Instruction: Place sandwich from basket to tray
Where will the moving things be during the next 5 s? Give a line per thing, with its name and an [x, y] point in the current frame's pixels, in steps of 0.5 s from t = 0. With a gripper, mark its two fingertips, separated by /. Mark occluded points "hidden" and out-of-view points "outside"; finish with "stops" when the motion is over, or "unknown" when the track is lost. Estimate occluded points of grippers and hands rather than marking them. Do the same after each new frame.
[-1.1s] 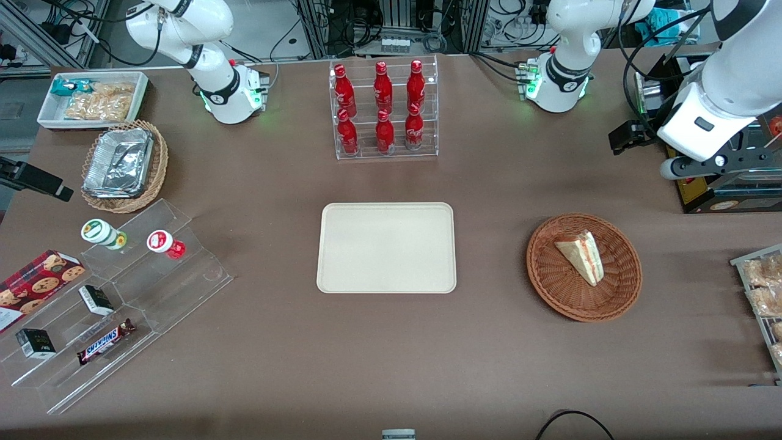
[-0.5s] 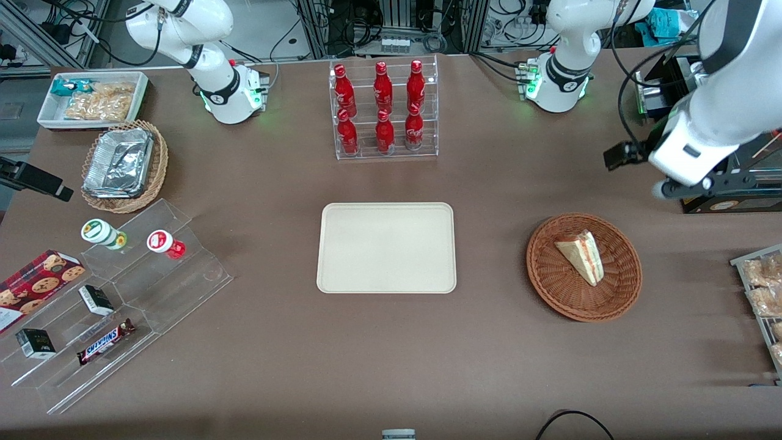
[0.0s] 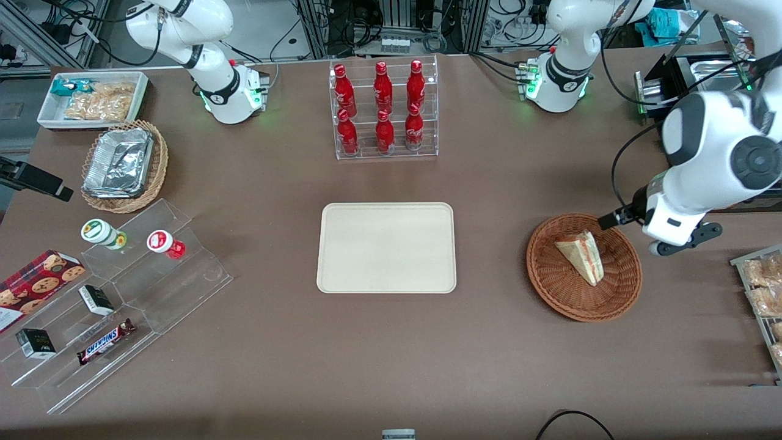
triangular sandwich: [582, 255] [582, 255] [582, 256] [581, 258] [567, 264] [504, 260] [427, 250] [403, 247] stops
gripper: [604, 223]/[639, 209] [588, 247]/[613, 224] [574, 254]/[597, 233] [571, 253]/[590, 235] [567, 256]/[575, 250] [494, 241]/[499, 239] [408, 228]/[415, 227] [388, 239]/[412, 234] [400, 252]/[436, 240] [510, 231]/[554, 220] [625, 201]/[674, 192]

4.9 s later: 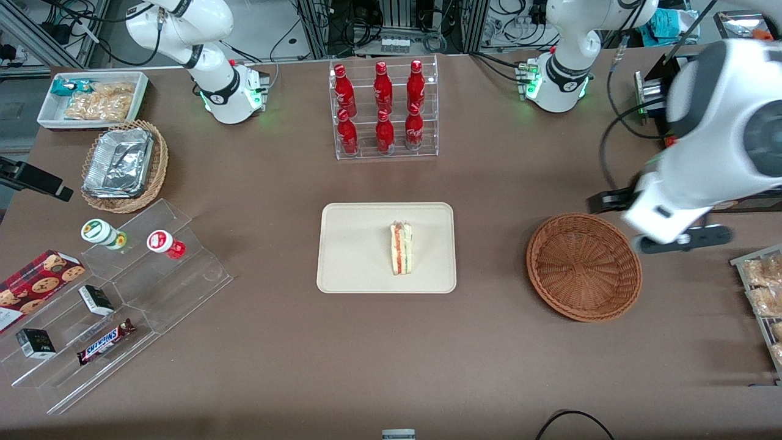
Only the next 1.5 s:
gripper: [598, 209]/[646, 201] [641, 161]/[692, 153] [622, 141]/[675, 134] [618, 144]/[669, 135]

